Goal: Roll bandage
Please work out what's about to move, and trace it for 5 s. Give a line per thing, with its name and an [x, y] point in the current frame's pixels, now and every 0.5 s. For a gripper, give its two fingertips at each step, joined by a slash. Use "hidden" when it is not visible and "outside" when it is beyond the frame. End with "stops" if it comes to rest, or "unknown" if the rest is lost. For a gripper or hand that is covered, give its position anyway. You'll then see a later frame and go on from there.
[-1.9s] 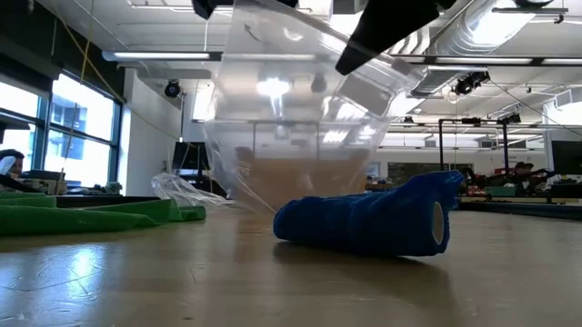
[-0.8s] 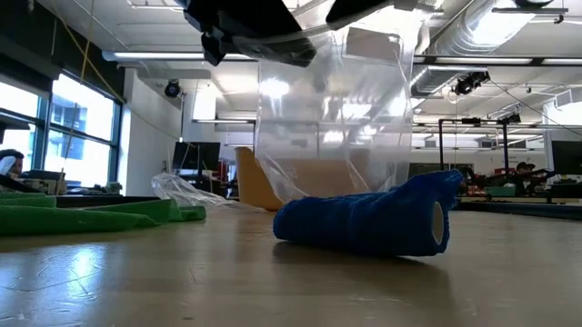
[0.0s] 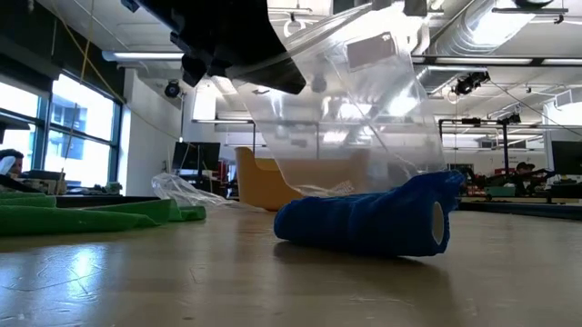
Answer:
blue bandage roll: [371, 221] [371, 221] [371, 221] [371, 221] [371, 221] [371, 221] [371, 221] [377, 209] [409, 152] [388, 125] [361, 132]
clear zipper bag: [346, 109] [329, 113] [292, 104] [315, 109] [303, 127] [299, 137] [308, 141] [311, 161] [298, 169] [298, 170] [284, 165]
robot's left gripper: [303, 86]/[304, 86] [307, 76]/[307, 76] [288, 43]/[288, 43] [287, 79]/[287, 79] [291, 82]/[291, 82] [289, 119]/[289, 119] [283, 119]/[283, 119] [279, 159]/[279, 159] [265, 170]/[265, 170] [289, 156]/[289, 156] [294, 144]/[294, 144]
robot's right gripper: outside [331, 17]/[321, 15] [360, 116]/[343, 111] [366, 27]/[347, 33] [318, 101]/[312, 99] [317, 101]/[303, 106] outside [380, 138]/[376, 146] [374, 250]/[377, 235] [362, 87]/[365, 88] [378, 149]/[381, 149]

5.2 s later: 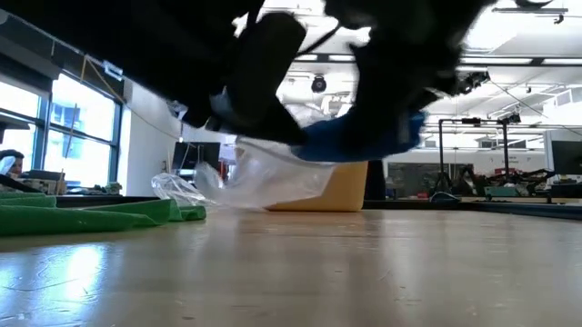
blue bandage roll: [358, 138] [345, 126] [337, 106] [347, 57] [367, 89] [341, 132] [340, 154] [346, 158] [332, 130] [314, 94] [314, 81]
clear zipper bag: [273, 163] [303, 156] [330, 141] [341, 99] [349, 104] [317, 113] [311, 123] [308, 123] [299, 104] [288, 82] [287, 75]
robot's left gripper: [303, 136]/[303, 136] [311, 146]/[311, 146] [327, 112]/[327, 112] [331, 64]/[331, 64] [332, 46]/[332, 46] [306, 76]/[306, 76] [302, 69]/[302, 69] [296, 63]/[296, 63] [289, 49]/[293, 38] outside outside
robot's right gripper: [347, 148]/[351, 148] [310, 141]/[333, 143] outside outside outside outside [501, 13]/[496, 18] [438, 34]/[421, 45] [412, 30]/[412, 31] outside outside

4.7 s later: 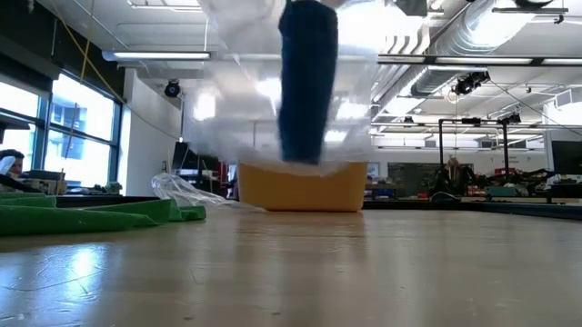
blue bandage roll: [307, 80] [319, 82] [331, 85] [343, 87] [338, 104] [333, 116] stops
clear zipper bag: [284, 73] [290, 76] [296, 80] [302, 84] [301, 97] [298, 104] [293, 104] [294, 104] [295, 104] [290, 103] [299, 102]

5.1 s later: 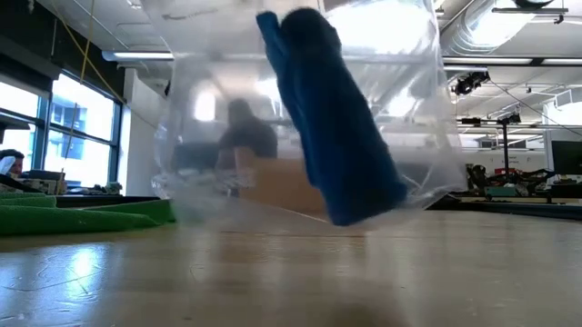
blue bandage roll: [332, 120] [351, 126] [358, 121] [353, 110] [349, 115] [348, 113] [345, 107] [307, 113] [274, 142] [274, 164] hidden
clear zipper bag: [302, 102] [319, 103] [327, 101] [325, 95] [324, 98] [325, 99] [322, 93] [294, 98] [273, 133] [270, 164] [271, 173]
robot's left gripper: outside outside outside outside outside outside outside [316, 42]/[316, 42] [276, 102]/[276, 102] [253, 137]/[254, 137] [237, 113]/[250, 109]

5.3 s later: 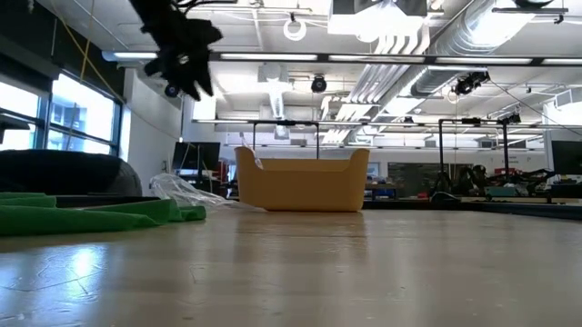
clear zipper bag: [195, 195] [195, 195] [259, 206] [473, 209] stops
robot's left gripper: [207, 99]/[218, 95] [189, 175]/[199, 174] [247, 219]/[252, 219] [365, 71]/[369, 68] [94, 110]/[93, 114] outside outside outside outside outside outside

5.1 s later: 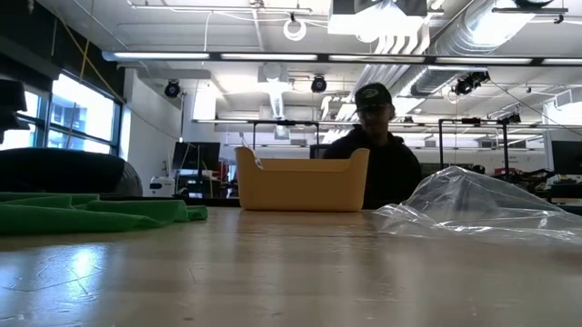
green bandage: [88, 214] [89, 214] [91, 214] [107, 203] [136, 173] [192, 98] [228, 107] [223, 72] [133, 129] [162, 103] [190, 76]
robot's left gripper: outside outside/[11, 199] [8, 209]/[30, 204] [44, 200]/[57, 195] [112, 118]/[112, 118] outside outside outside outside outside outside
robot's right gripper: outside outside outside outside outside outside outside outside [271, 108]/[282, 119] [226, 227]/[241, 228] [254, 157]/[254, 157]

